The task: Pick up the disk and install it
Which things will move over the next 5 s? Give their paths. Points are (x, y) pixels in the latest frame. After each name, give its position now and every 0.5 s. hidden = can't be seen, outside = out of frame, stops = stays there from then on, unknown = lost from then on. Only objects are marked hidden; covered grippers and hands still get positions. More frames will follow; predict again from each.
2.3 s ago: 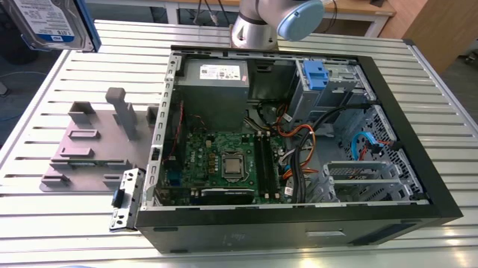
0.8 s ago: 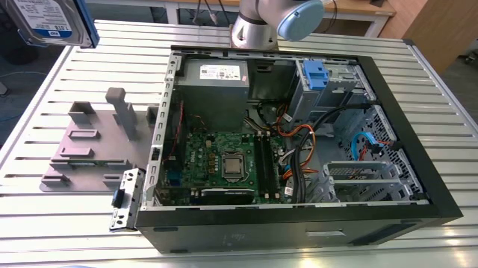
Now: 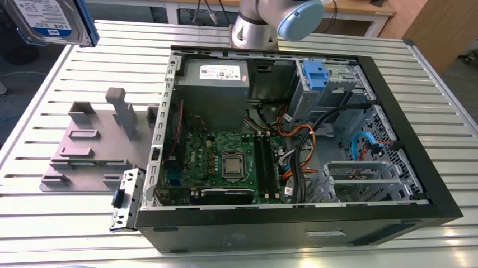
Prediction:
hard disk in blue caddy: (48, 17) (50, 17) (51, 17) (53, 17) (55, 17) (56, 17) (58, 17) (59, 17) (61, 17) stops

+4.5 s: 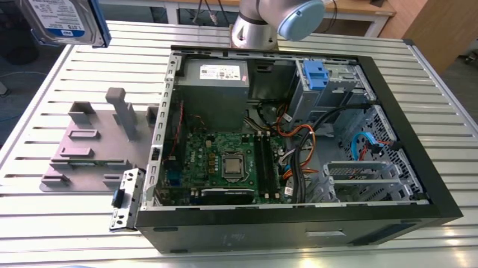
hard disk in blue caddy: (63, 17) (64, 17) (65, 17) (66, 17) (68, 17) (70, 18) (72, 18) (73, 18) (75, 18) stops

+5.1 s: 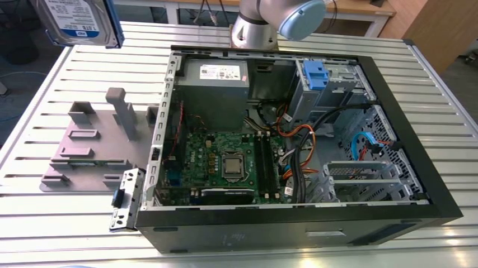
hard disk in blue caddy: (78, 18) (79, 18) (80, 18) (82, 18) (83, 18) (85, 18) (86, 18) (87, 18) stops

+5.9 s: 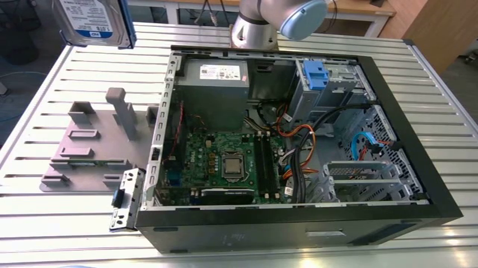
hard disk in blue caddy: (93, 18) (94, 18) (95, 18) (96, 19) (98, 19) (99, 19) (100, 19) (101, 19) (103, 19) stops

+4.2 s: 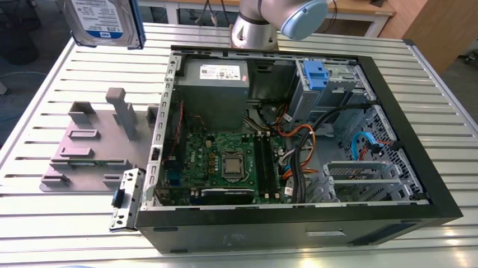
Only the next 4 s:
hard disk in blue caddy: (103, 19) (105, 19) (106, 19) (107, 19) (108, 19) (109, 19) stops

